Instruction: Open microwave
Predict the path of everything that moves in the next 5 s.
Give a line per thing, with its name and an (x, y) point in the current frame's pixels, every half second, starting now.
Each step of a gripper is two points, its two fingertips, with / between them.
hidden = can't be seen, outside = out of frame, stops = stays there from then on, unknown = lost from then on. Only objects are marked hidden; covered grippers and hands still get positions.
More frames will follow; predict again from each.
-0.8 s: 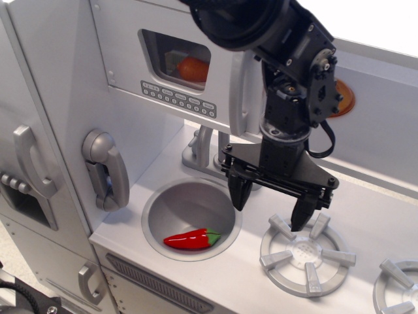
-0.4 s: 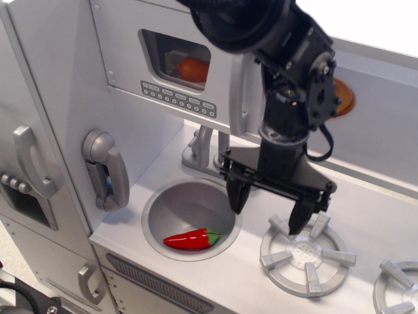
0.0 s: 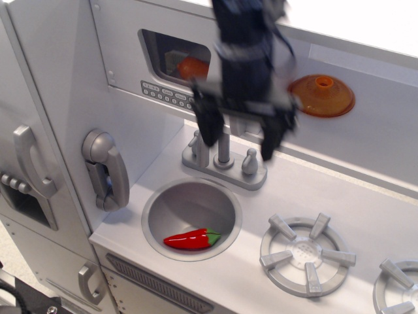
white microwave door: (179, 63) (179, 63) (179, 63) (179, 64) (178, 64) (171, 72) (170, 74) (170, 74) (170, 74) (170, 74) (156, 84)
black robot gripper: (210, 146)/(266, 160) (213, 109)/(269, 121) (216, 86)/(266, 96) (219, 85)/(255, 92) (223, 84)/(245, 88) (173, 102)/(214, 113) (179, 124)/(239, 143) (260, 135)/(319, 154) (290, 109)/(347, 125) (264, 87)/(318, 100) (214, 84)/(260, 100)

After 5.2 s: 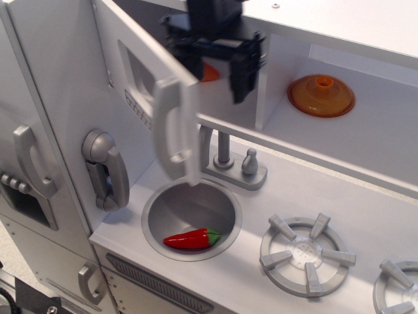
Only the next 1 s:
white microwave door: (150, 88) (112, 101) (87, 106)
black robot gripper: (195, 85)/(238, 103) (142, 121)/(186, 142) (106, 111)/(148, 129)

